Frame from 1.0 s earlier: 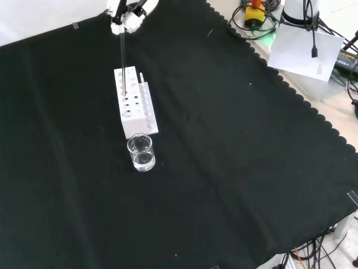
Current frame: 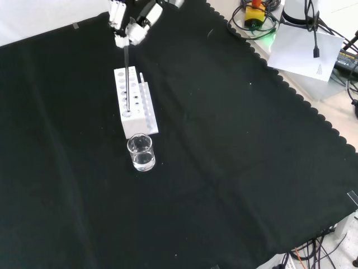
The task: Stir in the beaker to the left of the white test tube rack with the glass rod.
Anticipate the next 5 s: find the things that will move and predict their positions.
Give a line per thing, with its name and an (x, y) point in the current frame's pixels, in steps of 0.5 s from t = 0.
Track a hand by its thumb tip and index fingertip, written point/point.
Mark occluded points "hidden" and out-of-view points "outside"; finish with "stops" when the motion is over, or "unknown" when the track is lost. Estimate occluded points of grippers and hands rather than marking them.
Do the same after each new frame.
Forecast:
glass rod: (127, 73) (139, 89) (142, 99) (140, 108) (135, 116) (137, 122) (140, 129) (137, 133) (138, 128) (140, 131) (136, 134)
white robot hand: (130, 40)/(123, 43) (141, 57)/(134, 61) (144, 68)/(137, 72) (141, 77)/(134, 82) (135, 86)/(129, 91) (136, 95)/(130, 100) (140, 103)/(133, 109) (136, 107)/(130, 113) (138, 102)/(132, 108) (140, 105)/(134, 111) (136, 108)/(130, 114)

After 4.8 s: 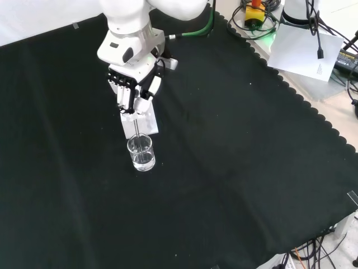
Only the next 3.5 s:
glass rod: (138, 136) (133, 131) (137, 135) (138, 136) (136, 131) (140, 130) (134, 132) (134, 127)
white robot hand: (139, 110)/(132, 116) (133, 105)/(126, 111) (138, 110)/(131, 117) (139, 111)/(132, 117) (137, 106)/(130, 112) (142, 104)/(134, 111) (135, 106)/(129, 112) (135, 100)/(128, 106)

